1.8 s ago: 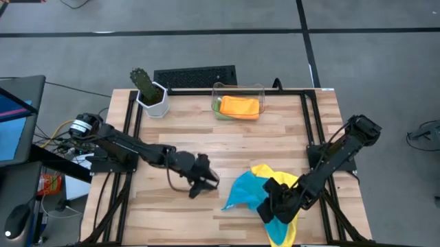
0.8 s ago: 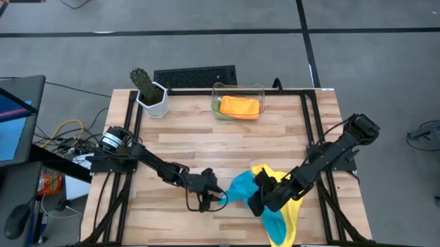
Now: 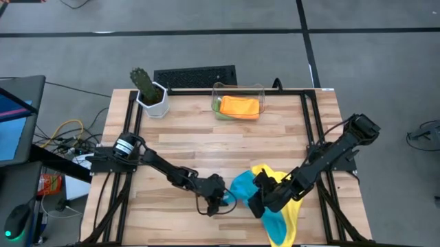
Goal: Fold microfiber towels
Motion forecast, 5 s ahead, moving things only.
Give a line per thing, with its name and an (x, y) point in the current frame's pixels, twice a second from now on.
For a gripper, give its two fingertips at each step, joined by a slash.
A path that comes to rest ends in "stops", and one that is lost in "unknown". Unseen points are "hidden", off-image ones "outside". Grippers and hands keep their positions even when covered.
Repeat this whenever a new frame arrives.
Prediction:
blue microfiber towel: (260, 202) (259, 202) (250, 204) stops
robot's left gripper: (227, 200)/(227, 207) (222, 205)/(222, 206) (200, 209)/(200, 209) (201, 208)/(201, 209) (201, 208)/(201, 208) (201, 208)/(201, 208) (201, 208)/(201, 208) (202, 207)/(202, 207) (204, 205)/(204, 205) (208, 200)/(208, 200) (216, 194)/(216, 194)
robot's right gripper: (248, 201)/(249, 200) (249, 201)/(249, 200) (265, 208)/(268, 204) (248, 204)/(252, 198) (241, 207)/(244, 200) (243, 202)/(244, 197) (231, 213)/(232, 208) (237, 204)/(240, 197) (238, 196)/(243, 187) (240, 200)/(245, 192) (241, 203)/(245, 195)

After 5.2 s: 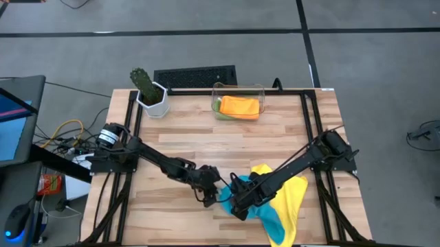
blue microfiber towel: (254, 204) (254, 203) (254, 203) (254, 203) (254, 203) (254, 204) (254, 204) (253, 203) (244, 192) (223, 170) (210, 151)
robot's left gripper: (219, 192)/(219, 192) (219, 190)/(219, 190) (219, 190)/(219, 190) (219, 191)/(219, 191) (219, 191)/(219, 191) (219, 191)/(219, 191) (219, 191)/(219, 191) (218, 193)/(218, 193) (202, 177)/(202, 177) (171, 154)/(171, 154) (166, 132)/(166, 132)
robot's right gripper: (240, 202)/(244, 195) (241, 200)/(245, 192) (244, 209)/(248, 200) (262, 202)/(267, 194) (250, 207)/(256, 201) (246, 199)/(253, 194) (251, 197)/(256, 193) (249, 197)/(249, 196) (241, 176)/(241, 176) (234, 152)/(234, 152) (233, 110)/(233, 110)

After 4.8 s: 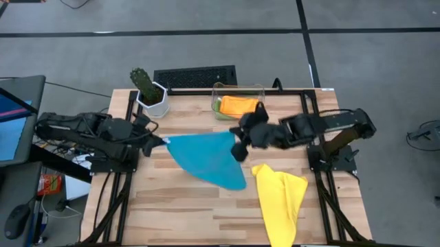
blue microfiber towel: (211, 157) (208, 141) (208, 134) (209, 159) (210, 166) (209, 163) stops
robot's left gripper: (167, 141)/(167, 141) (162, 116)/(162, 116) (163, 143)/(163, 143) (169, 183)/(169, 183) (171, 170)/(171, 170) (179, 158)/(179, 158) (173, 154)/(173, 154) (181, 149)/(181, 149) (180, 150)/(180, 150) (178, 152)/(178, 152) (181, 148)/(181, 148)
robot's right gripper: (231, 129)/(231, 129) (237, 97)/(237, 97) (233, 142)/(233, 142) (234, 190)/(234, 190) (238, 174)/(238, 174) (240, 159)/(240, 159) (237, 150)/(237, 150) stops

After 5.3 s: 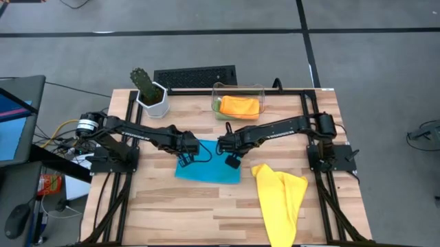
robot's left gripper: (182, 147)/(182, 147) (185, 141)/(187, 144) (183, 136)/(186, 140) (185, 167)/(185, 167) (185, 172)/(185, 172) (182, 173)/(182, 173) (181, 174)/(181, 174) (182, 174)/(182, 174) (182, 176)/(182, 176) (183, 172)/(183, 172) (184, 178)/(184, 178)
robot's right gripper: (238, 150)/(239, 148) (238, 147)/(240, 144) (235, 154)/(238, 149) (226, 174)/(228, 170) (219, 190)/(220, 190) (230, 181)/(230, 181) (234, 178)/(234, 178) (228, 176)/(228, 176) (232, 180)/(232, 180) stops

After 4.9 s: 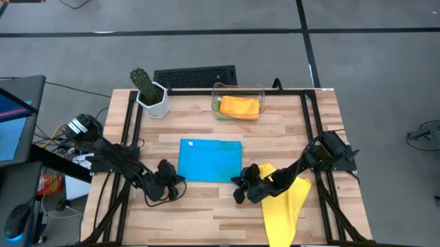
blue microfiber towel: (210, 161) (208, 163) (207, 163) (206, 163) (206, 164) (206, 164) (206, 165) (208, 168) (209, 170) stops
robot's left gripper: (185, 179)/(185, 179) (181, 182)/(181, 182) (181, 180)/(181, 180) (194, 180)/(194, 180) (191, 183)/(191, 183) (192, 183)/(192, 183) (188, 182)/(188, 182) (187, 186)/(187, 186) (184, 190)/(184, 190) (183, 191)/(183, 191) (205, 193)/(205, 193)
robot's right gripper: (232, 179)/(232, 179) (232, 179)/(232, 179) (233, 180)/(233, 180) (232, 180)/(233, 180) (229, 181)/(229, 181) (219, 185)/(219, 185) (222, 187)/(222, 186) (239, 181)/(240, 178) (239, 192)/(239, 185) (240, 191)/(241, 187) (239, 192)/(239, 191)

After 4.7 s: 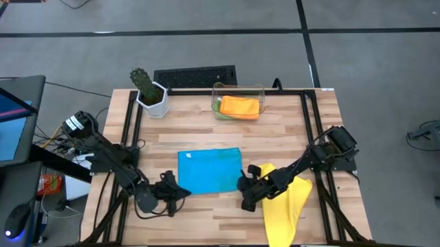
blue microfiber towel: (210, 171) (210, 172) (210, 173) (211, 173) (210, 175) (209, 178) (208, 181) (206, 182) stops
robot's left gripper: (191, 193)/(191, 193) (210, 199)/(210, 199) (214, 193)/(214, 193) (213, 194)/(213, 194) (213, 196)/(213, 196) (211, 202)/(211, 202) (208, 207)/(208, 207) (209, 206)/(209, 206) stops
robot's right gripper: (241, 190)/(241, 188) (238, 192)/(238, 192) (239, 193)/(239, 192) (239, 194)/(239, 193) (235, 196)/(235, 196) (232, 185)/(232, 185) (228, 199)/(228, 199) (218, 198)/(218, 197) (213, 197)/(213, 197) (211, 198)/(211, 197) (211, 200)/(210, 195)

